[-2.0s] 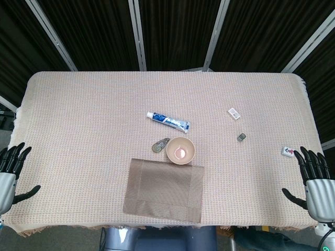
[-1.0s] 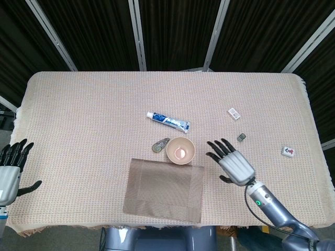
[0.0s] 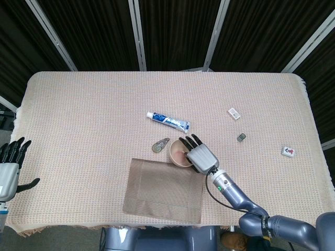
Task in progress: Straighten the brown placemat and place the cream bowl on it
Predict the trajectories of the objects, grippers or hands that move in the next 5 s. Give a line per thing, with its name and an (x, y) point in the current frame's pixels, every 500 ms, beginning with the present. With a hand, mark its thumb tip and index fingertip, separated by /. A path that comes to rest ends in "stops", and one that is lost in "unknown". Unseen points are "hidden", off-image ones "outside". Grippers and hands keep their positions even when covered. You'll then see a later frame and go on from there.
cream bowl: (184, 153) (221, 142) (249, 142) (257, 146) stops
small grey-green block: (241, 137) hidden (241, 137) (238, 134) (236, 133) stops
left robot hand: (39, 179)/(30, 141) (41, 181)/(33, 143) (44, 182)/(36, 144) (44, 183)/(37, 145) (47, 186)/(41, 147) (80, 202)/(88, 176) (106, 212)/(117, 199) (117, 212)/(127, 203) (122, 210)/(131, 202) (122, 211)/(131, 204) (126, 210)/(133, 205)
right robot hand: (191, 164)/(186, 156) (225, 156)/(223, 150) (252, 157)/(251, 152) (261, 166)/(257, 144) (268, 171)/(268, 136) (280, 181)/(290, 143) (283, 185)/(294, 147) (283, 185)/(294, 146) (284, 184)/(296, 146) stops

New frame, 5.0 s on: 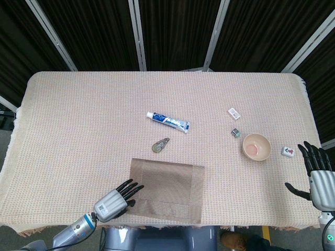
brown placemat: (165, 190) (165, 190) (165, 190) (165, 189) (160, 180) (142, 159) stops
left robot hand: (126, 210)/(133, 205) (129, 208)/(132, 206) (131, 205)/(132, 205) (136, 181)/(138, 180) (121, 137)/(125, 136) (84, 123)/(85, 115) (71, 142)/(60, 105) (54, 161)/(44, 123) (51, 166)/(41, 127) stops
right robot hand: (286, 184)/(298, 145) (286, 184)/(299, 145) (286, 184)/(299, 145) (286, 184)/(298, 145) (287, 183)/(300, 145) (283, 185)/(293, 146) (269, 189)/(271, 152) (232, 195)/(217, 165) (199, 194)/(183, 178) (190, 197)/(175, 184) (188, 197)/(174, 184)

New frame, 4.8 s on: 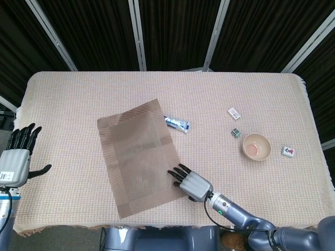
brown placemat: (143, 159) (142, 159) (142, 158) (143, 160) (149, 165) (174, 166) (182, 154) stops
left robot hand: (51, 165)/(41, 127) (51, 166)/(40, 128) (51, 166)/(41, 128) (52, 167)/(42, 129) (52, 168)/(43, 130) (52, 169)/(43, 131) (51, 168)/(42, 131) (55, 171)/(49, 133) (78, 174)/(83, 143) (103, 175)/(116, 152) (119, 172)/(133, 155)
right robot hand: (189, 198)/(175, 185) (186, 195)/(172, 183) (184, 192)/(172, 182) (182, 191)/(174, 183) (190, 193)/(184, 187) (221, 179)/(216, 174) (222, 147)/(218, 143) (232, 135)/(217, 116) (260, 156)/(261, 125) (275, 177)/(288, 139) (272, 183)/(279, 145)

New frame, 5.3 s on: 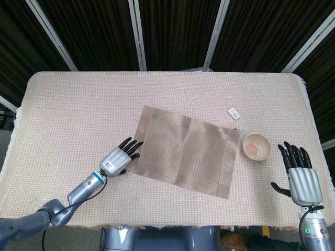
brown placemat: (182, 152) (182, 152) (182, 152) (184, 153) (183, 160) (175, 169) (162, 176) (158, 179) stops
left robot hand: (125, 171)/(139, 156) (128, 170)/(139, 159) (128, 169)/(138, 161) (133, 170)/(136, 167) (134, 180)/(137, 178) (128, 195)/(130, 193) (112, 204)/(114, 200) (105, 214)/(117, 199) (93, 200)/(107, 169) (71, 178)/(72, 143) (59, 169)/(54, 132)
right robot hand: (272, 183)/(278, 145) (273, 184)/(280, 145) (273, 184)/(280, 145) (272, 184)/(280, 145) (272, 185)/(280, 146) (272, 186)/(280, 147) (273, 188)/(282, 149) (272, 189)/(281, 150) (271, 190)/(278, 150) (262, 187)/(263, 150) (252, 179)/(249, 150)

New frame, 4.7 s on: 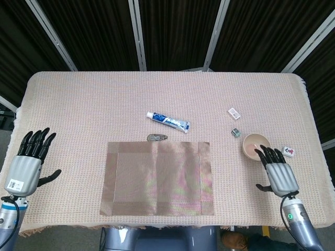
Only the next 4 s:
cream bowl: (256, 147) (258, 146) (258, 146) (253, 143) (241, 141) (187, 162) (151, 178) (154, 177) (154, 175)
left robot hand: (61, 170)/(55, 134) (59, 167)/(53, 131) (60, 168)/(55, 131) (62, 169)/(58, 133) (62, 170)/(58, 133) (64, 172)/(60, 135) (58, 172)/(50, 133) (58, 172)/(50, 133) (54, 175)/(47, 137)
right robot hand: (256, 185)/(255, 150) (249, 175)/(244, 150) (251, 168)/(250, 150) (255, 158)/(255, 154) (244, 157)/(244, 153) (198, 175)/(193, 169) (161, 185)/(155, 180) (166, 182)/(149, 167) (220, 173)/(203, 142)

